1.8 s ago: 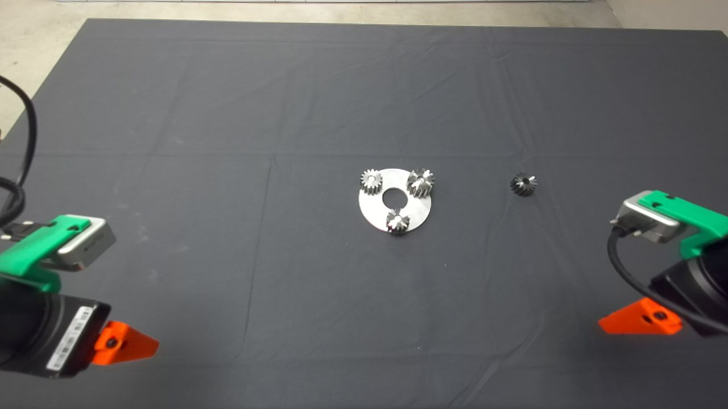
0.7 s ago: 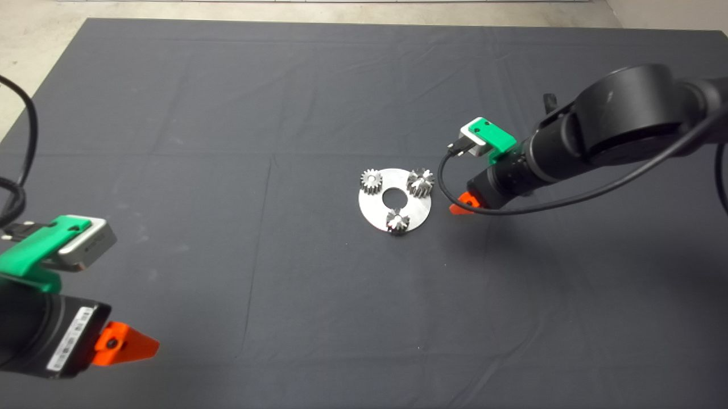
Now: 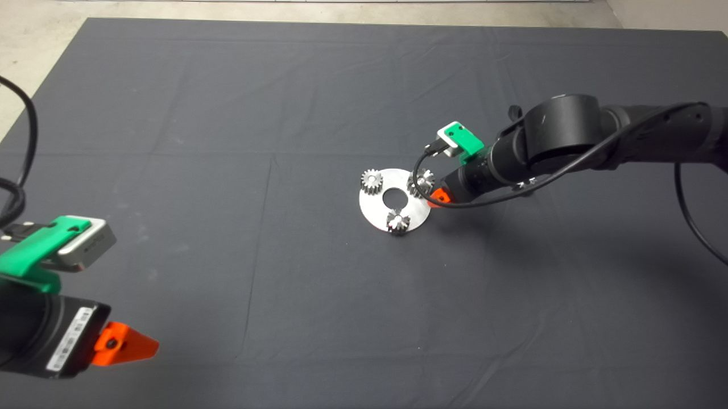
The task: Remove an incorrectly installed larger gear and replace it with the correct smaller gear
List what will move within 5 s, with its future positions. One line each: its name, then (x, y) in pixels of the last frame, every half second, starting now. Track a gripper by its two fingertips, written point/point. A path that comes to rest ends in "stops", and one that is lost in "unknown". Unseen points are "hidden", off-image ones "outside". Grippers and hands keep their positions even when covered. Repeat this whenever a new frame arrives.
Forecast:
large steel gear: (421, 183) (421, 183) hidden (421, 183) (421, 183) (421, 183) (421, 183) (424, 181) (428, 178) (432, 174) (461, 181)
robot's left gripper: (74, 334)/(157, 346) (73, 335)/(157, 346) (72, 335)/(156, 346) (71, 336)/(154, 346) (70, 337)/(153, 346) (68, 336)/(152, 345) (70, 335)/(154, 345) (67, 337)/(152, 346) (60, 342)/(146, 348) stops
robot's right gripper: (433, 200)/(472, 176) (414, 199)/(450, 179) (400, 191)/(436, 171) (404, 185)/(436, 168) (408, 184)/(436, 169) (409, 183)/(434, 170) (409, 182)/(430, 172) (410, 183)/(428, 173) (410, 181)/(429, 171) (422, 166)/(442, 157) (460, 177)/(480, 168)

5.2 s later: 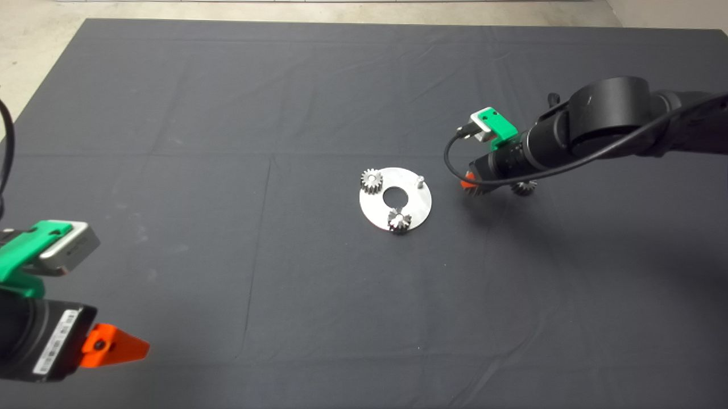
large steel gear: (475, 184) (478, 211) (480, 218) stops
robot's right gripper: (466, 182)/(486, 172) (470, 205)/(490, 194) (472, 207)/(493, 196) (477, 207)/(502, 195) (530, 202)/(562, 192) (548, 187)/(582, 182) (528, 177)/(560, 172) (522, 181)/(553, 177) (521, 181)/(553, 178) (516, 181)/(547, 178) (516, 183)/(546, 181)

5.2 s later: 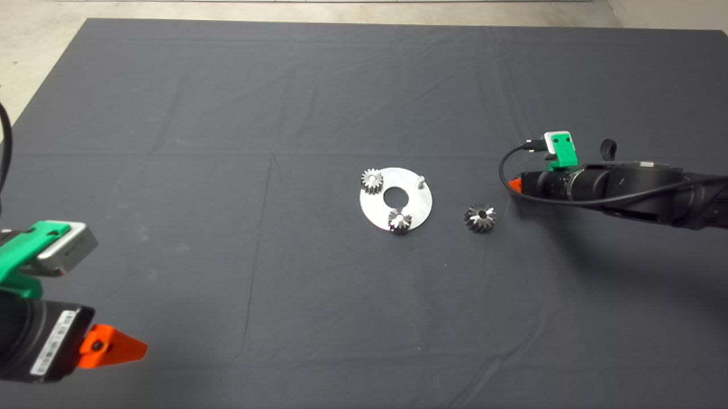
robot's right gripper: (515, 182)/(544, 181) (516, 181)/(541, 180) (517, 181)/(537, 180) (518, 181)/(536, 180) (515, 177)/(532, 177) (479, 165)/(496, 162) (452, 160)/(469, 155) (432, 166)/(449, 160) (421, 177)/(438, 170) (423, 175)/(440, 168) (427, 173)/(444, 167)

